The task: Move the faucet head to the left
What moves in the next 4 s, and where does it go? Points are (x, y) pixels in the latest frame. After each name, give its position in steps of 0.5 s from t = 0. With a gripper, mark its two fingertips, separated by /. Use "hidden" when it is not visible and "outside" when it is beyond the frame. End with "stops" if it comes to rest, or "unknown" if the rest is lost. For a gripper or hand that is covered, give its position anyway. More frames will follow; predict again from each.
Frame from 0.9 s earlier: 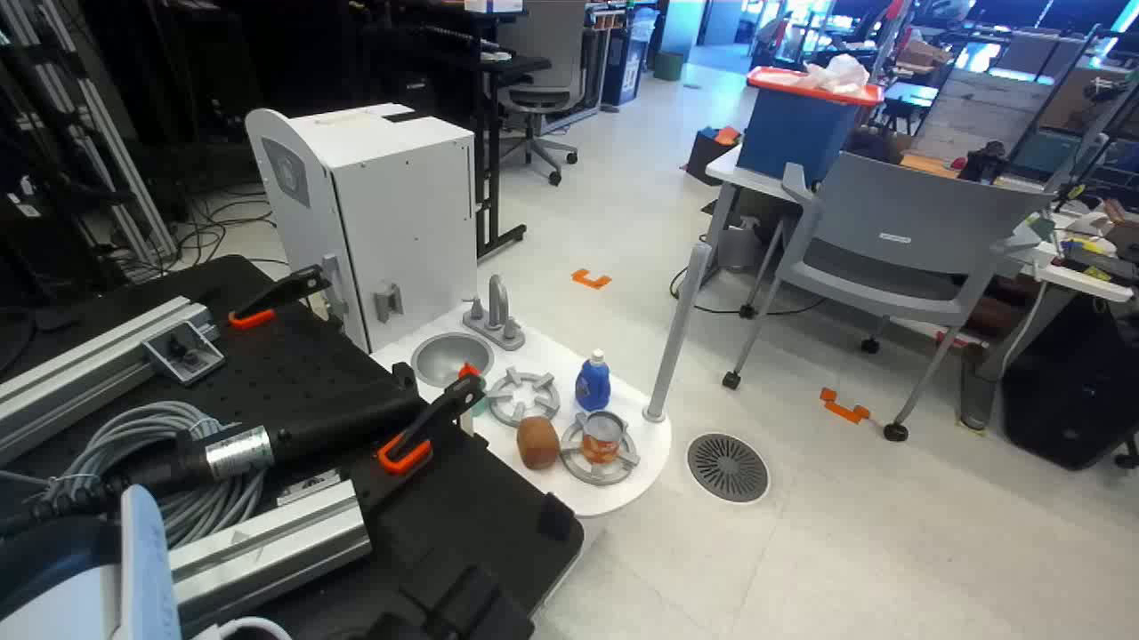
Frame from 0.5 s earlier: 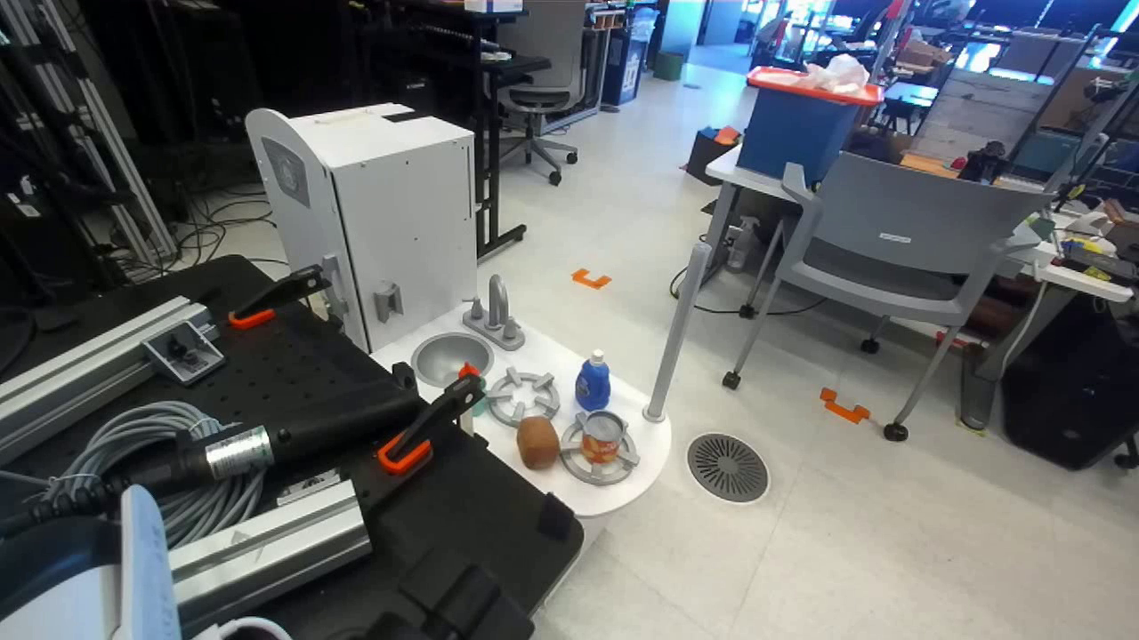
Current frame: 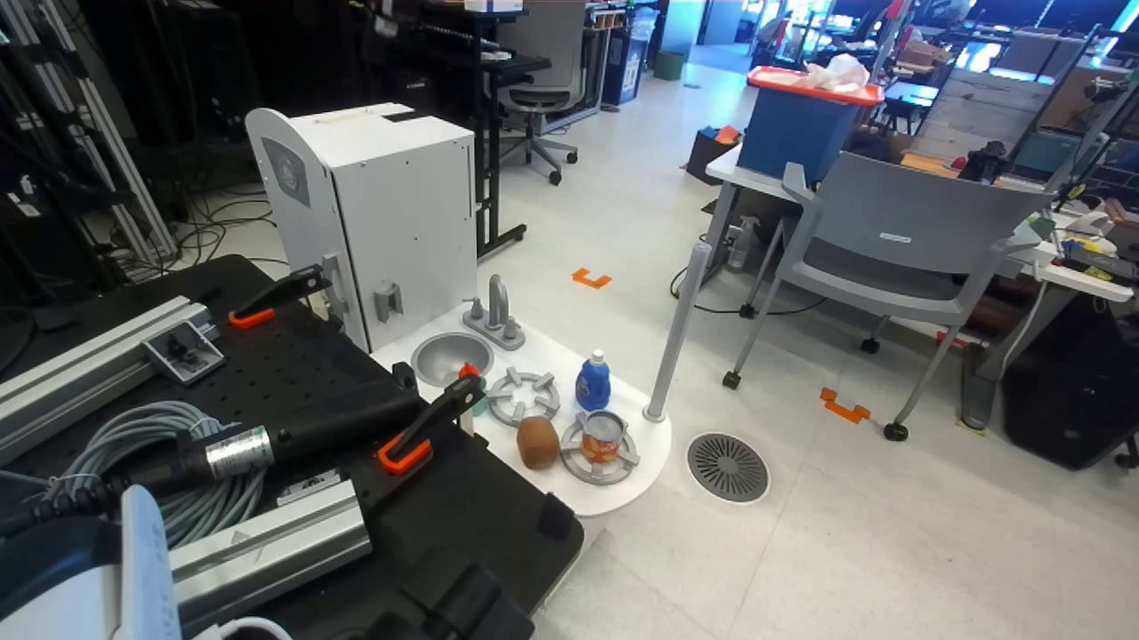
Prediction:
gray toy faucet spout: (498, 300) (498, 300) (498, 300) (498, 300) (498, 300) (490, 300) (482, 300) stops
gripper: (374, 59)/(314, 24) (444, 232)/(403, 204) (500, 301)/(463, 280) (512, 306)/(472, 294) (514, 314)/(473, 310) (496, 310)/(454, 308) (478, 308)/(435, 304) (457, 300)/(417, 286) (461, 281)/(430, 258)

